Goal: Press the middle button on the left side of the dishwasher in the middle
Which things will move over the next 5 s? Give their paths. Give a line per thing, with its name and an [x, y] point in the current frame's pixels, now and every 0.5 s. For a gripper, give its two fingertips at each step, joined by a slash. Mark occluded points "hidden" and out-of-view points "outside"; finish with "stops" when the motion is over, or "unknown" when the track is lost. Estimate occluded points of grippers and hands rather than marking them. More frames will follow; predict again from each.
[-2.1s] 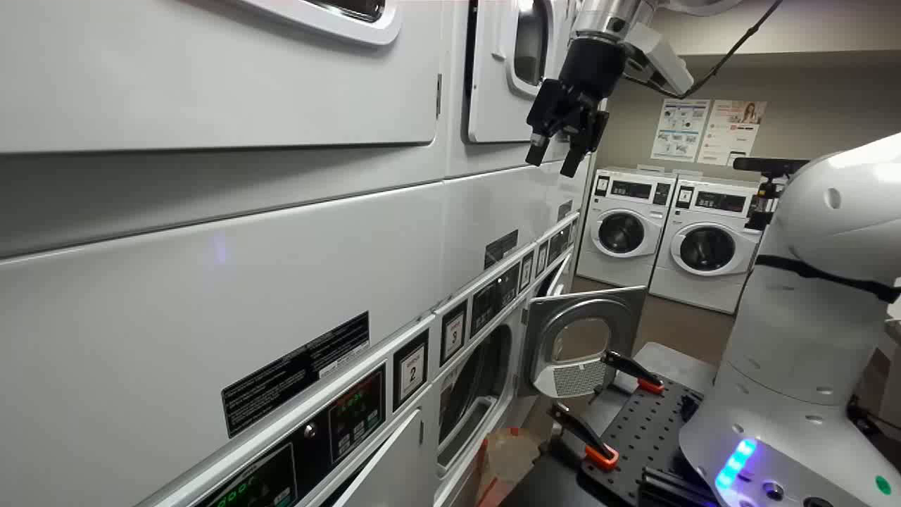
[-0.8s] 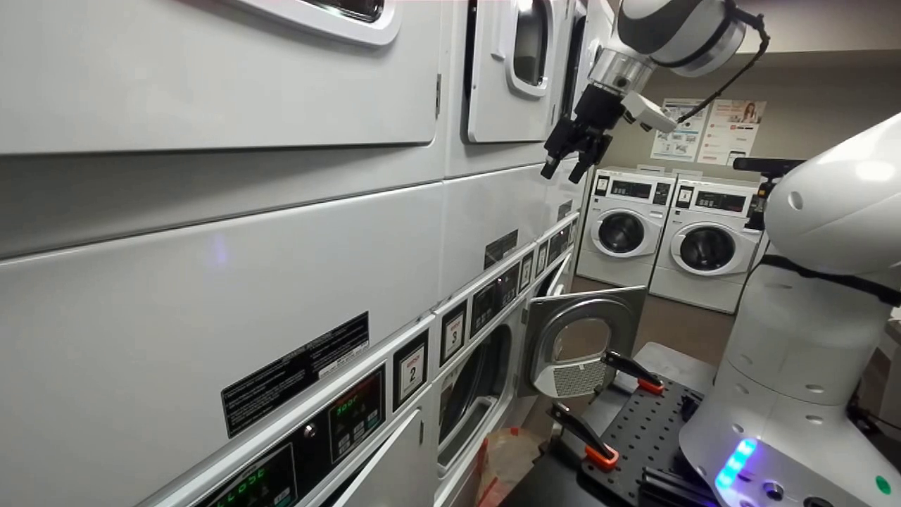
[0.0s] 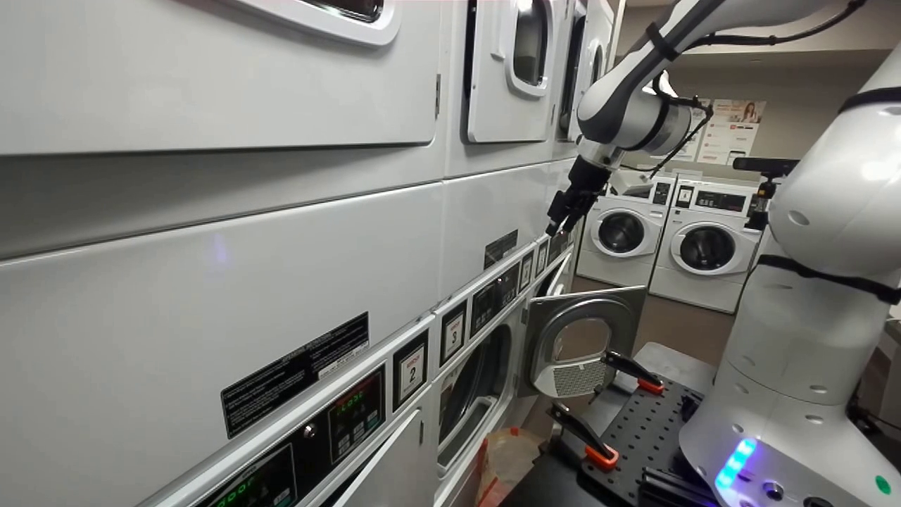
gripper: [566, 229]/[550, 234] [563, 247]/[559, 248] [562, 253]/[562, 253] [561, 254]/[561, 254] [554, 261]/[553, 261] [537, 268]/[537, 268] [537, 309]/[536, 309] [526, 317]/[526, 317] [512, 319]/[512, 319] stops

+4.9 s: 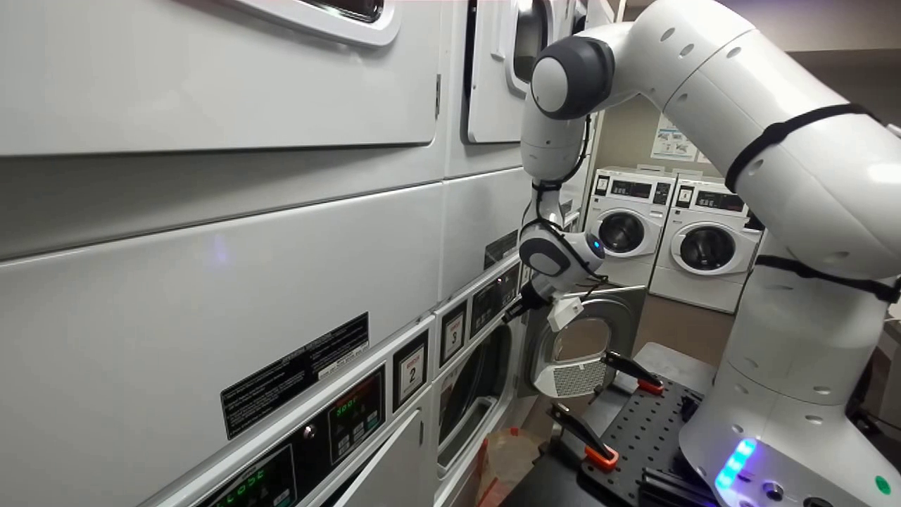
gripper: [507, 321]/[506, 321] [511, 328]/[511, 328] [502, 329]/[502, 329] [484, 339]/[484, 339] [482, 341]/[482, 341] [495, 339]/[495, 339] [507, 334]/[507, 334] [488, 315]/[488, 315] [490, 309]/[489, 309] [491, 322]/[491, 322] [500, 330]/[500, 330]

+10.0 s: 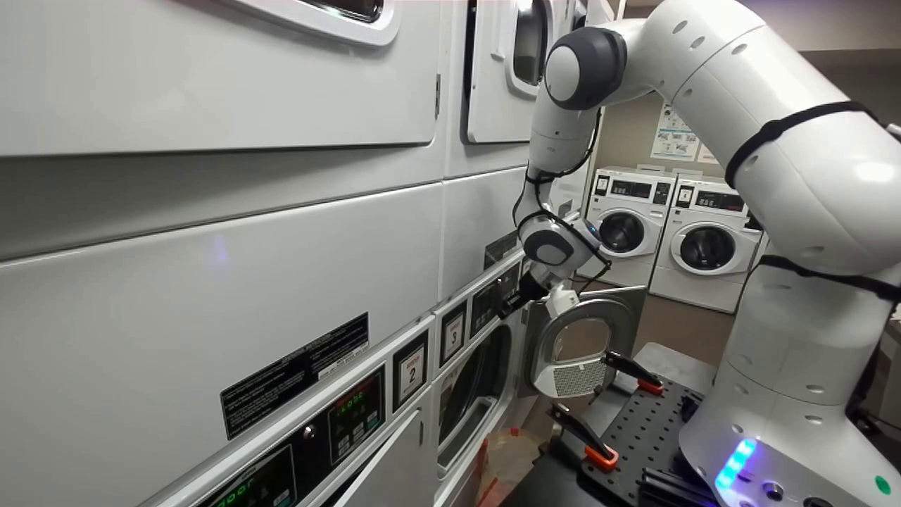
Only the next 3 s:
gripper: [503, 318]/[503, 318] [487, 320]/[487, 320] [490, 318]/[490, 318] [494, 331]/[494, 331] [501, 331]/[501, 331] [517, 313]/[517, 313] [520, 299]/[520, 299]

